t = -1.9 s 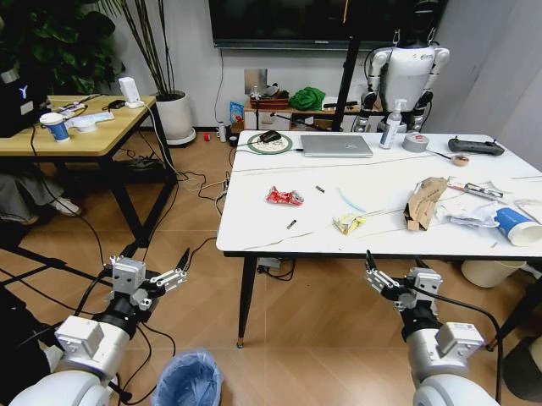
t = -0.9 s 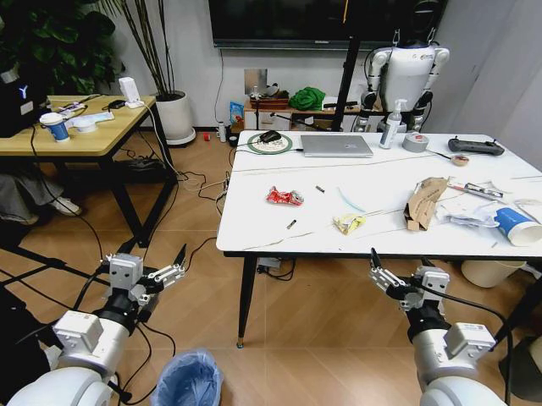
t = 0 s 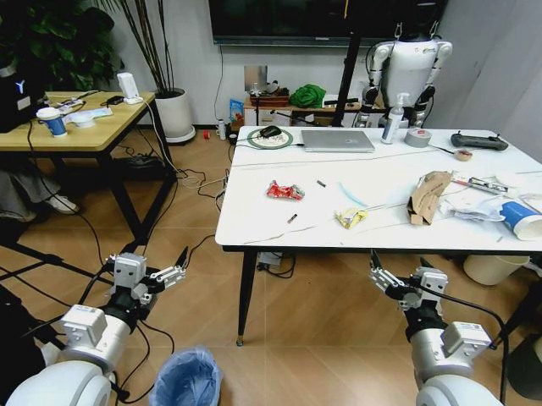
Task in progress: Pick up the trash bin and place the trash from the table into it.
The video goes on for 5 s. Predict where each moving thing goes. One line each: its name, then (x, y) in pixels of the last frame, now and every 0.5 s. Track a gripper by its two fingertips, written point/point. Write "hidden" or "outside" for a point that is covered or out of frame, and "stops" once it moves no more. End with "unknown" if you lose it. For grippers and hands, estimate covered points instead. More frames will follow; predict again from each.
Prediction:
trash bin with blue liner: (185, 383) (184, 381) (182, 381) (181, 379) (179, 378) (178, 377) (176, 376) (174, 374) (172, 372) (170, 371) (169, 369)
crumpled yellow wrapper: (351, 218) (353, 211) (355, 206) (357, 200) (359, 194) (361, 187) (363, 181) (366, 174) (369, 166) (371, 158) (373, 150)
robot's right gripper: (415, 260)/(374, 254) (414, 259)/(373, 254) (412, 261)/(371, 256) (409, 261)/(368, 257) stops

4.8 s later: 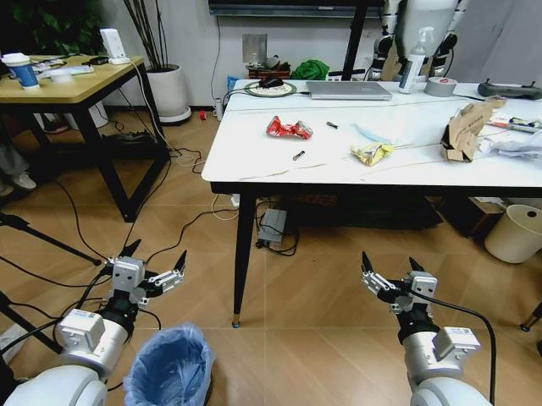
trash bin with blue liner: (169, 370) (167, 368) (165, 366) (163, 365) stops
crumpled yellow wrapper: (372, 153) (375, 145) (378, 136) (381, 126) (384, 117) stops
robot's left gripper: (141, 246)/(183, 255) (140, 247)/(182, 256) (141, 247)/(183, 256) (140, 248)/(183, 258) (139, 249)/(181, 258) (122, 261)/(163, 270) (96, 301)/(134, 307) (105, 323)/(139, 328) (103, 329)/(136, 335) (111, 342)/(143, 348) (110, 346)/(142, 351)
robot's right gripper: (405, 261)/(365, 257) (405, 260)/(365, 257) (405, 260)/(365, 257) (403, 261)/(364, 257) (404, 261)/(364, 257) (408, 260)/(368, 255) (411, 262)/(372, 255) (409, 266)/(370, 259) (403, 270)/(365, 263) (398, 271)/(360, 266) (397, 271)/(359, 266)

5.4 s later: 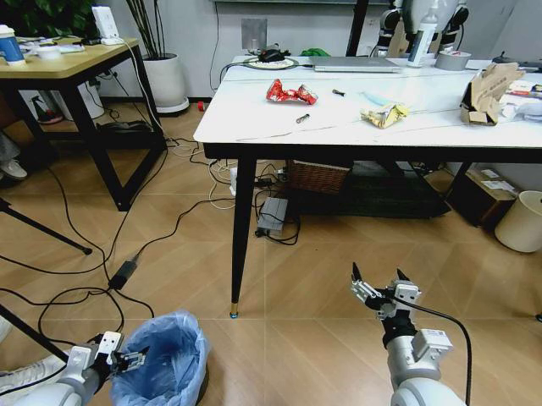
trash bin with blue liner: (160, 363) (160, 363) (162, 362) (168, 358) (177, 350) (185, 338) (205, 313) (230, 323) (233, 336) (232, 338) (231, 333)
crumpled yellow wrapper: (384, 115) (384, 115) (384, 115) (384, 115) (384, 115) (384, 115) (384, 115) (384, 115) (384, 115) (384, 117) (381, 126)
robot's left gripper: (113, 347)/(144, 351) (114, 347)/(144, 351) (129, 347)/(142, 349) (138, 347)/(138, 347) (141, 338)/(141, 338) (149, 320)/(150, 320) (163, 290)/(163, 290) (190, 296)/(190, 296) (192, 316)/(192, 316) stops

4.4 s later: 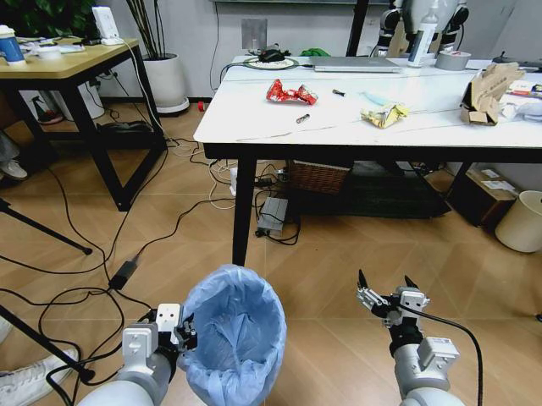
trash bin with blue liner: (232, 339) (231, 334) (231, 329) (229, 326) (227, 324) (226, 323) (226, 324) (229, 327) (233, 334) (235, 342) (235, 340)
crumpled yellow wrapper: (384, 115) (382, 124) (379, 134) (376, 143) (373, 153) (370, 162) (368, 170) (365, 177) (362, 184) (361, 189) (359, 196)
robot's left gripper: (190, 319)/(190, 319) (192, 318)/(192, 318) (188, 313)/(188, 313) (189, 303)/(189, 303) (184, 304)/(184, 304) (183, 302)/(183, 302) (183, 303)/(183, 303) (186, 305)/(186, 305) (191, 312)/(191, 312) (192, 323)/(192, 323) (192, 323)/(192, 323)
robot's right gripper: (401, 279)/(362, 274) (402, 278)/(362, 273) (410, 272)/(368, 267) (424, 261)/(379, 255) (423, 266)/(378, 261) (422, 265)/(378, 260) (423, 268)/(379, 262) stops

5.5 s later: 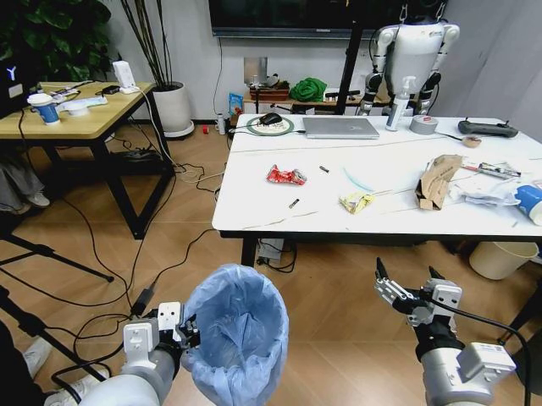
trash bin with blue liner: (235, 338) (235, 337) (235, 337) (238, 335) (243, 333) (241, 333) (239, 333) (237, 332) (236, 329) (232, 327) (229, 325)
crumpled yellow wrapper: (357, 202) (355, 208) (353, 213) (352, 215) (351, 217) (351, 217) (351, 217) (351, 217) (351, 216) (349, 214) (348, 208)
robot's left gripper: (192, 319)/(192, 319) (192, 318)/(192, 318) (192, 318)/(193, 318) (191, 314)/(192, 314) (202, 309)/(202, 309) (194, 318)/(194, 318) (193, 316)/(194, 316) (196, 312)/(196, 312) (194, 310)/(195, 310) (192, 309)/(193, 309) (188, 307)/(188, 307)
robot's right gripper: (424, 269)/(380, 263) (423, 269)/(379, 263) (422, 270)/(379, 263) (423, 269)/(380, 262) (429, 251)/(388, 242) (416, 214)/(381, 206) (397, 205)/(365, 198) (368, 213)/(339, 206) (361, 216)/(339, 210) (353, 215)/(347, 214) (348, 212)/(348, 212)

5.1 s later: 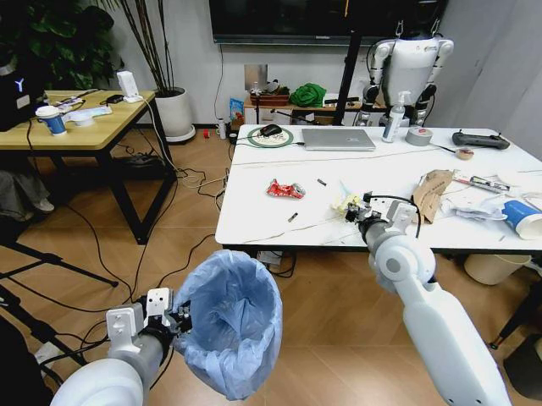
trash bin with blue liner: (228, 324) (230, 320) (234, 318) (237, 317) (238, 320) (237, 323) stops
crumpled yellow wrapper: (348, 205) (307, 195) (257, 227) (240, 293) (240, 331) (237, 337) stops
robot's right gripper: (349, 208)/(348, 208) (324, 188)/(323, 188) (264, 234)/(264, 235) (245, 267)/(244, 268) (267, 251)/(251, 266) (335, 199)/(302, 204) (310, 203)/(279, 201) (311, 213)/(284, 211) (304, 216)/(282, 214) (297, 218)/(282, 217) (298, 220)/(284, 219)

